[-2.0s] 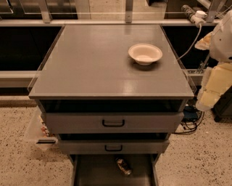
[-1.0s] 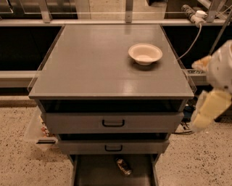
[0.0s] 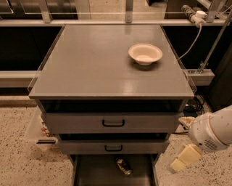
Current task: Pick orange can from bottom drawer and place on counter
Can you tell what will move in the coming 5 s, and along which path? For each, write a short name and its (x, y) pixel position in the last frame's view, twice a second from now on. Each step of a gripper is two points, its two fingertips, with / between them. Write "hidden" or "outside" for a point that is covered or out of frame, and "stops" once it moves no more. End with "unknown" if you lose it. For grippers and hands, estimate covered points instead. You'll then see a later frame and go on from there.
robot gripper: (171, 170)/(179, 120) (163, 178)/(175, 129) (150, 185)/(168, 143) (150, 182)/(169, 141) (148, 176)/(170, 140) (145, 169)/(170, 141) (142, 169)/(169, 142) (138, 173)/(163, 147) (133, 178)/(157, 153) (132, 182)/(154, 157) (129, 184)/(149, 161)

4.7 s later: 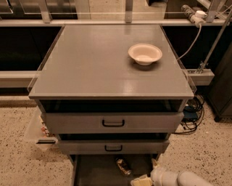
robot gripper: (132, 183)/(153, 159) (128, 185)/(148, 162) (127, 185)/(146, 162) (125, 184)/(143, 162) (122, 182)/(140, 161) (119, 180)/(137, 158) (116, 179)/(134, 158) (113, 180)/(132, 158) (112, 180)/(130, 158) (112, 181)/(130, 159) (113, 181)/(129, 162)

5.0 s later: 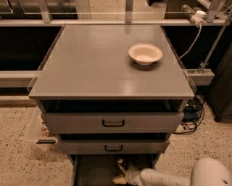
orange can: (124, 166) (117, 166) (115, 165) (114, 165) (124, 162) (130, 166) (134, 167) (134, 169) (137, 168) (143, 167) (146, 171)
robot gripper: (113, 181)/(129, 162) (114, 175)/(123, 167) (115, 173)/(121, 169) (116, 172)/(121, 169) (127, 169)/(130, 166) (135, 173)/(138, 168) (140, 175)/(142, 169) (141, 176)/(143, 171) (145, 176)/(146, 171) (150, 176)/(152, 171) (154, 179)/(156, 175)

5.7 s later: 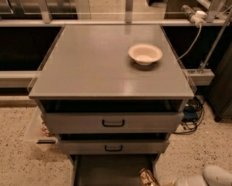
orange can: (150, 181) (144, 178) (137, 176) (134, 168) (133, 164) (134, 160) (138, 142) (140, 124) (139, 113) (138, 100) (132, 77)
robot gripper: (159, 185)/(161, 185) (153, 185)/(155, 183) (148, 185)/(149, 181) (145, 178)/(147, 172) (144, 175)/(146, 168) (146, 171)/(147, 163) (151, 154)/(153, 145) (155, 136)/(157, 127) (155, 124)/(157, 115) (154, 110)/(156, 101) (149, 85)/(151, 75)

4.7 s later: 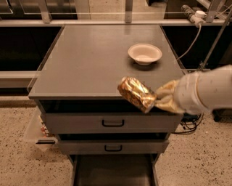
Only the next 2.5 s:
orange can: (137, 94) (129, 74) (122, 64) (120, 67) (119, 71) (118, 73)
robot gripper: (154, 104)/(156, 94) (147, 81)/(148, 72) (138, 72)/(139, 63) (136, 76)/(137, 67) (134, 79)/(135, 71) (133, 82)/(133, 74)

